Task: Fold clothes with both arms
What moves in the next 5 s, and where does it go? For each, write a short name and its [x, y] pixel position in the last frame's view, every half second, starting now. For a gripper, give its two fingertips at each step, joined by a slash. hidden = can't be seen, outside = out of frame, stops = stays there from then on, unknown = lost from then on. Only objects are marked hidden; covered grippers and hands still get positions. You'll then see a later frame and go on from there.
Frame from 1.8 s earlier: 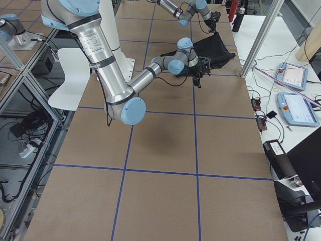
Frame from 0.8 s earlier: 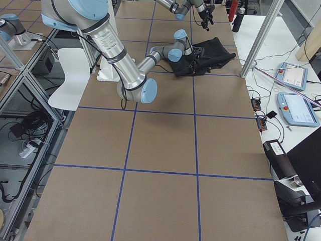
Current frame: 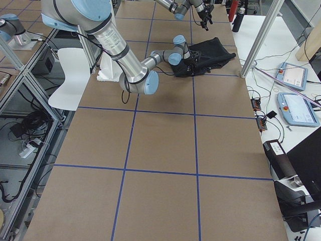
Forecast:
black garment: [201, 57] [201, 57] [201, 57] [196, 60] [190, 64] [185, 66] stops
robot's right gripper: [195, 70]/[194, 75] [195, 72]/[194, 76] [194, 73]/[194, 75] [193, 73]/[192, 73] [175, 74]/[175, 74] [165, 74]/[165, 75] [165, 76]/[165, 77] [169, 71]/[168, 76] [180, 63]/[178, 70] [185, 67]/[183, 72] [183, 71]/[182, 74]

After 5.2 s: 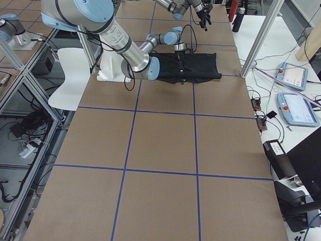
robot's right gripper: [183, 71]/[182, 75] [182, 73]/[182, 75] [182, 74]/[182, 76] [184, 82]/[185, 84] [184, 81]/[185, 84] [173, 65]/[174, 69] [158, 63]/[161, 69] [151, 67]/[155, 73] [152, 71]/[156, 75] [153, 74]/[156, 76] [154, 75]/[154, 75]

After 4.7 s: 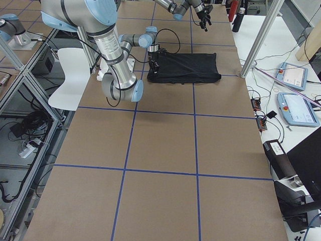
robot's right gripper: [154, 75]/[155, 76] [154, 75]/[154, 75] [154, 77]/[154, 77] [150, 79]/[150, 79] [153, 70]/[156, 73] [153, 68]/[158, 74] [153, 71]/[155, 74] [154, 73]/[156, 75] [154, 74]/[155, 75] [154, 75]/[154, 75] [154, 78]/[154, 78]

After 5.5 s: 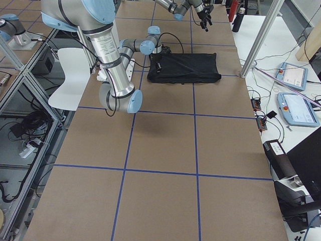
robot's left gripper: [211, 26]/[207, 32] [206, 27]/[203, 31] [185, 34]/[183, 37] [165, 44]/[164, 48] [157, 49]/[156, 53] [155, 51]/[153, 55] [153, 52]/[152, 56] stops
robot's right gripper: [158, 74]/[158, 74] [166, 65]/[167, 69] [170, 62]/[169, 71] [171, 63]/[170, 72] [171, 62]/[170, 72] [171, 62]/[170, 72] [171, 62]/[171, 71] [171, 62]/[171, 71] [171, 63]/[170, 73] [171, 67]/[169, 77] [169, 72]/[167, 81]

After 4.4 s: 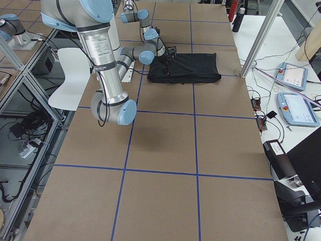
black garment: [183, 68] [183, 68] [183, 68] [183, 68] [183, 68] [183, 68] [184, 67] [181, 66] stops
robot's left gripper: [152, 54]/[152, 54] [152, 54]/[152, 54] [152, 54]/[152, 54] [152, 54]/[152, 54] [152, 54]/[152, 54] [152, 54]/[152, 54] [152, 53]/[152, 53] [152, 52]/[152, 52] [147, 42]/[147, 42] [149, 33]/[149, 33] [163, 40]/[163, 40]
robot's right gripper: [170, 66]/[169, 76] [169, 72]/[167, 81] [165, 74]/[163, 82] [161, 76]/[159, 82] [160, 77]/[159, 81] [160, 77]/[159, 81] [159, 77]/[159, 78] [159, 75]/[159, 76] [152, 66]/[152, 66] [152, 61]/[152, 61] [166, 64]/[166, 64]

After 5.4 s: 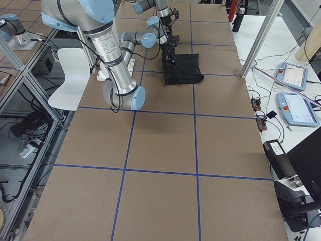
black garment: [180, 66] [182, 65] [185, 63] [186, 65] [187, 67] [187, 68] [187, 67] [189, 68] [191, 69] stops
robot's left gripper: [173, 40]/[173, 40] [183, 38]/[183, 38] [192, 40]/[192, 40] [199, 46]/[199, 46] [202, 38]/[200, 43] [202, 29]/[198, 35] [203, 26]/[199, 32] [204, 25]/[199, 31] [202, 24]/[198, 30] [201, 23]/[196, 29] [198, 17]/[193, 23]
robot's right gripper: [177, 64]/[176, 64] [188, 64]/[188, 64] [194, 66]/[194, 67] [199, 69]/[199, 69] [204, 58]/[202, 65] [194, 51]/[192, 59] [187, 56]/[186, 61] [196, 62]/[196, 62] [216, 66]/[216, 66] [217, 61]/[217, 61] [208, 64]/[207, 70]

